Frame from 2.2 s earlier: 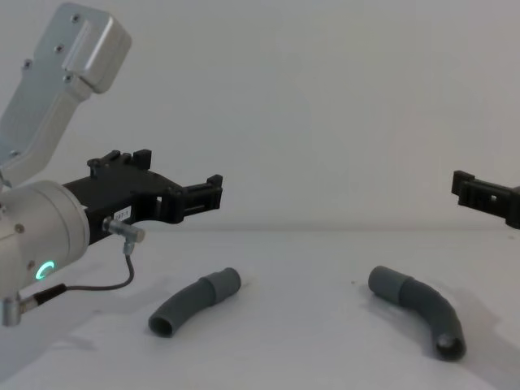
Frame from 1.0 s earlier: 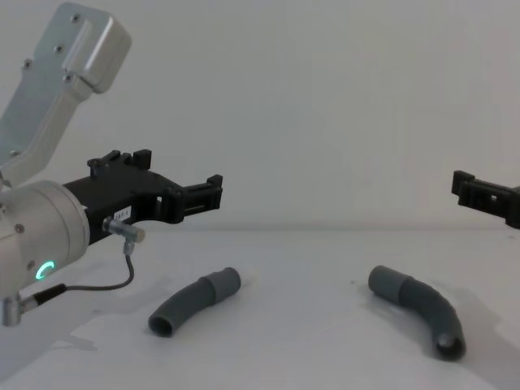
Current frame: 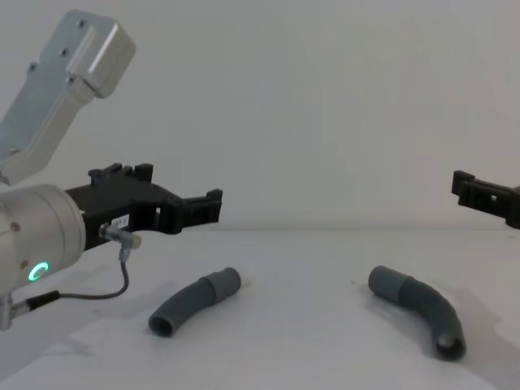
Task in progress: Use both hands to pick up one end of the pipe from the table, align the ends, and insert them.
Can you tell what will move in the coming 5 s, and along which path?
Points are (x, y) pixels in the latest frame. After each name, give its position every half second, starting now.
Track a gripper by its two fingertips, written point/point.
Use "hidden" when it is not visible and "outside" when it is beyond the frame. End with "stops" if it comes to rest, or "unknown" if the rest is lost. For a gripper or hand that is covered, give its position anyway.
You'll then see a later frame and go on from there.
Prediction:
robot's left gripper: (151, 170)/(217, 198) (141, 194)/(203, 226) (142, 206)/(201, 240) (148, 224)/(203, 261) (154, 239)/(207, 277) (168, 252)/(221, 288) (169, 262)/(222, 297) (170, 266)/(222, 301) (175, 270)/(225, 301) (188, 278)/(215, 294) (192, 280)/(209, 291)

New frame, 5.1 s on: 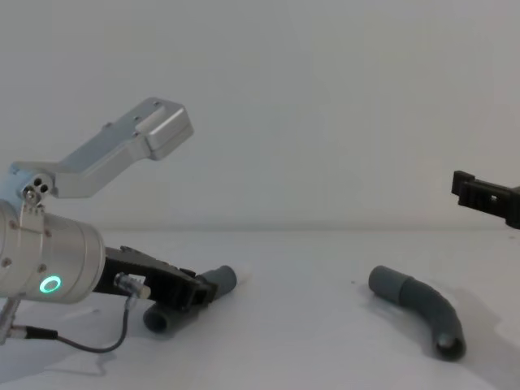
gray hose with wide socket: (422, 303) (422, 303) (422, 303) (422, 303) (422, 303) (422, 303) (422, 303) (419, 304) (405, 306) (399, 308) (403, 310)
robot's right gripper: (456, 177)/outside (444, 177)/(516, 166) (405, 198)/(473, 191) (385, 245)/(453, 233) (378, 279)/(444, 262) (368, 292)/(432, 272) (366, 298)/(429, 279) (366, 306)/(429, 289) (372, 306)/(417, 294) (387, 303)/(405, 299) (390, 302)/(402, 299)

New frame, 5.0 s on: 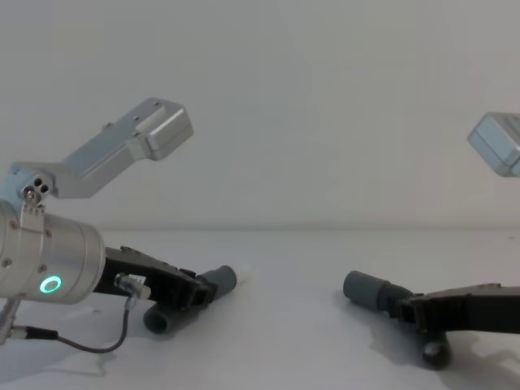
gray hose with white connector: (194, 296) (199, 284) (206, 265) (216, 249) (219, 232) (239, 201) (241, 199) (244, 198) (249, 200) (256, 203) (253, 207)
gray hose with wide socket: (403, 310) (400, 286) (403, 237) (422, 181) (440, 164) (444, 171) (450, 190) (456, 208) (459, 218) stops
robot's left gripper: (192, 281)/(209, 291) (196, 277)/(213, 287) (205, 248)/(221, 260) (217, 236)/(230, 250) (223, 218)/(232, 232) (242, 186)/(248, 200) (253, 173)/(255, 188) (246, 179)/(246, 195) (252, 185)/(251, 202) (261, 189)/(260, 206) (257, 192)/(255, 209)
robot's right gripper: (390, 302)/(402, 299) (388, 291)/(400, 288) (388, 231)/(399, 228) (408, 173)/(419, 168) (425, 153)/(433, 147) (425, 165)/(430, 157) (428, 192)/(432, 183) (444, 213)/(448, 204) (453, 216)/(455, 207) (450, 211)/(450, 203) (451, 213)/(452, 204)

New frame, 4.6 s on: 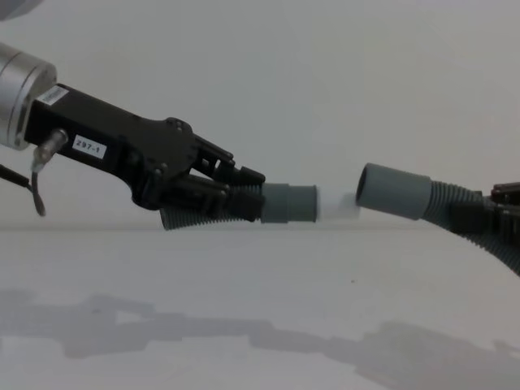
gray hose with white connector: (258, 204) (252, 207) (256, 198) (255, 197) (245, 210) (243, 207) (247, 202) (248, 204) (252, 203) (257, 199) (258, 198)
gray hose with wide socket: (454, 214) (457, 216) (460, 218) (462, 220) (467, 221) (466, 227) (464, 242) (465, 244) (464, 246) (462, 253) (462, 251)
robot's left gripper: (262, 190)/(261, 207) (256, 192)/(254, 209) (260, 181)/(258, 199) (262, 179)/(259, 197) (250, 194)/(246, 212) (249, 192)/(245, 211) (253, 186)/(249, 204) (254, 187)/(250, 206) (258, 187)/(255, 205) (263, 182)/(260, 201) (263, 182)/(260, 200)
robot's right gripper: (449, 211)/(450, 202) (452, 214)/(452, 205) (454, 217)/(454, 208) (455, 218)/(455, 210) (460, 221)/(461, 212) (460, 226)/(460, 217) (457, 240)/(457, 231) (456, 244)/(457, 235) (456, 244)/(456, 235) (454, 252)/(454, 242) (454, 251)/(454, 242)

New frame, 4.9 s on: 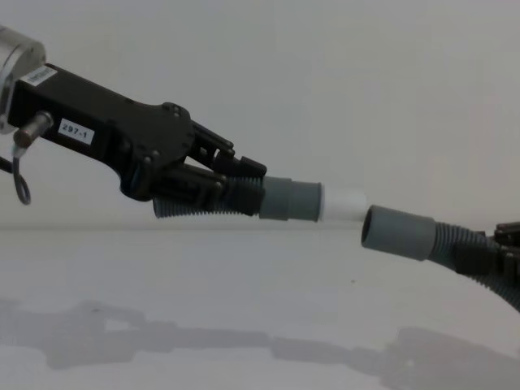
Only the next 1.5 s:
gray hose with wide socket: (462, 253) (461, 246) (458, 240) (455, 235)
robot's right gripper: (454, 252)/(454, 242) (454, 246)/(454, 237) (451, 237)/(451, 229) (448, 231)/(448, 223)

